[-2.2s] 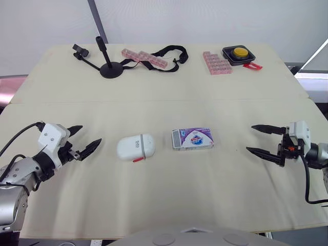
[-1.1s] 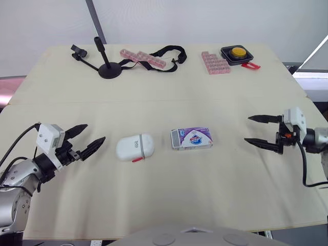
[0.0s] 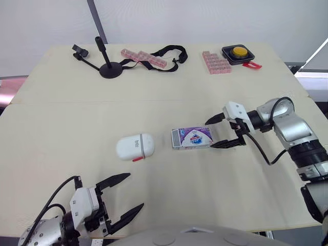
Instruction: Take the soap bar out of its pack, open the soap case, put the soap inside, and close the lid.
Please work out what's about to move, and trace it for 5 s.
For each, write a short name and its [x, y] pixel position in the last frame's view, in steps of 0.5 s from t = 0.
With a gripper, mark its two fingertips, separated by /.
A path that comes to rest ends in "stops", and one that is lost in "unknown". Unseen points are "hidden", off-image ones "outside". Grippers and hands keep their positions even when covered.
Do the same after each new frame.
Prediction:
purple and white soap pack: [192, 139] [192, 139] [192, 139] [192, 139] [192, 139] [191, 139] [194, 139] [204, 133] [213, 132] [217, 129] [217, 124]
left gripper: [131, 174]/[145, 203] [133, 172]/[147, 201] [135, 169]/[150, 198] [136, 168]/[151, 196] [136, 168]/[151, 196] [136, 169]/[151, 197] [137, 169]/[151, 197] [139, 166]/[154, 195] [141, 164]/[156, 192] stops
right gripper: [204, 124]/[210, 146] [204, 126]/[208, 146] [203, 127]/[207, 146] [203, 128]/[207, 147] [204, 128]/[207, 146] [205, 128]/[206, 145] [208, 128]/[209, 144] [218, 120]/[220, 137] [226, 118]/[230, 135] [229, 114]/[235, 131] [229, 108]/[235, 126]

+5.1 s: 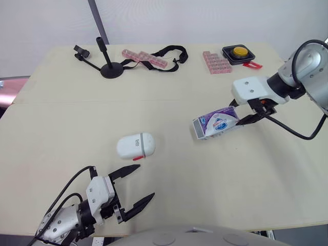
purple and white soap pack: [217, 124] [215, 130] [212, 132] [217, 128] [222, 125] [217, 128] [211, 131] [229, 120] [260, 107] [276, 105] [277, 107]
right gripper: [229, 107]/[235, 125] [227, 114]/[233, 132] [225, 116]/[232, 134] [229, 113]/[236, 130] [233, 110]/[239, 127] [229, 112]/[235, 130] [225, 114]/[230, 133] [246, 110]/[244, 128] [276, 111]/[264, 118] [290, 112]/[274, 116] [296, 112]/[276, 116]

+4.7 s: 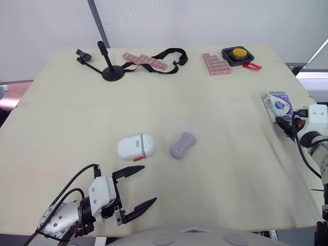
white soap case body: [131, 148] [131, 148] [131, 148] [131, 148] [131, 148] [135, 148] [136, 146] [135, 145] [137, 144] [142, 139] [148, 136]
white soap case lid: [149, 145] [149, 145] [149, 145] [149, 145] [149, 145] [151, 144] [152, 143] [153, 142] [154, 141] [160, 137] [168, 135]
left gripper: [145, 167]/[157, 197] [145, 165]/[157, 194] [134, 149]/[145, 176] [122, 133]/[132, 158] [121, 132]/[126, 157] [132, 137]/[133, 162] [136, 135]/[138, 159] [137, 134]/[139, 157] [138, 133]/[141, 155] [143, 128]/[145, 152] [150, 124]/[152, 150]
right gripper: [291, 112]/[276, 117] [299, 112]/[277, 115] [263, 121]/[252, 134] [226, 129]/[226, 153] [210, 133]/[215, 161] [210, 132]/[214, 159] [210, 132]/[213, 158] [210, 132]/[213, 158] [209, 131]/[212, 157] [205, 129]/[207, 147] [197, 129]/[198, 141]

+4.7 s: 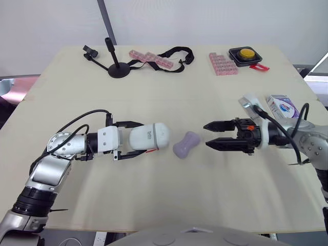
white soap case body: [143, 137] [151, 136] [159, 134] [163, 133] [163, 133] [163, 132] [163, 133] [163, 138] [162, 142] [160, 144] [159, 142]
white soap case lid: [162, 135] [171, 134] [180, 134] [184, 133] [188, 132] [231, 128] [253, 123] [251, 122] [251, 121] [250, 119] [250, 118]
grey slotted soap tray: hidden hidden hidden hidden [168, 133] [167, 132] [167, 133] [167, 138] [166, 142] [165, 143] [163, 142]
left gripper: [145, 126]/[147, 150] [153, 123]/[155, 149] [161, 121]/[163, 148] [165, 120]/[166, 147] [164, 119]/[166, 147] [163, 120]/[165, 146] [163, 121]/[165, 147] [163, 125]/[165, 152] [162, 129]/[164, 156] [160, 131]/[162, 158] [158, 130]/[161, 156]
right gripper: [203, 128]/[206, 143] [194, 131]/[194, 139] [184, 134]/[182, 135] [182, 134]/[179, 132] [186, 133]/[184, 131] [232, 125]/[227, 129] [256, 118]/[251, 128] [253, 116]/[250, 128] [252, 114]/[250, 129] [247, 110]/[248, 128] [240, 102]/[241, 122]

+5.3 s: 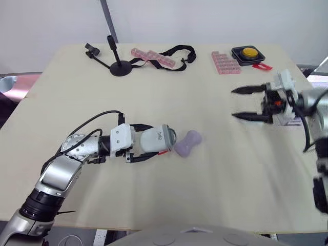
white soap case body: [156, 139] [152, 142] [143, 139] [143, 138] [142, 140] [131, 141] [125, 141] [122, 142] stops
grey slotted soap tray: [160, 139] [156, 142] [147, 140] [151, 141] [157, 145] [157, 146] stops
left gripper: [155, 128]/[159, 152] [151, 131]/[154, 155] [144, 128]/[143, 152] [145, 128]/[141, 150] [144, 130]/[139, 151] [134, 130]/[129, 152] [129, 130]/[123, 153] [127, 130]/[122, 154] [126, 131]/[124, 156] [125, 135]/[133, 161] [127, 150]/[138, 177]
right gripper: [231, 92]/[231, 115] [206, 147]/[212, 178] [207, 142]/[210, 171] [207, 140]/[209, 168] [206, 138]/[208, 166] [207, 137]/[209, 165] [207, 136]/[210, 164] [208, 136]/[210, 162] [208, 133]/[211, 160] [206, 129]/[212, 155] [196, 129]/[206, 153]

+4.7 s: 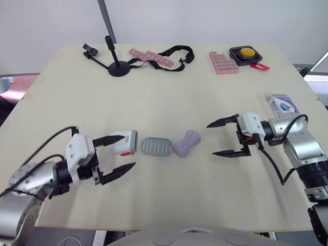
lavender soap bar: [187, 144] [184, 143] [182, 143] [182, 143] [183, 142] [184, 138] [162, 138] [152, 143] [152, 144] [153, 145] [153, 148]
left gripper: [125, 137]/[136, 162] [128, 158]/[139, 188] [132, 176]/[142, 208] [134, 174]/[145, 206] [137, 169]/[149, 200] [137, 163]/[149, 193] [128, 161]/[142, 186] [123, 162]/[138, 185] [121, 160]/[137, 183] [119, 158]/[136, 179] [118, 155]/[136, 176]
right gripper: [206, 127]/[212, 153] [190, 130]/[201, 154] [176, 134]/[192, 154] [174, 137]/[188, 153] [176, 138]/[186, 149] [178, 133]/[185, 146] [160, 131]/[161, 146] [151, 136]/[149, 150] [151, 137]/[149, 151] [152, 139]/[150, 153] [151, 141]/[151, 155]

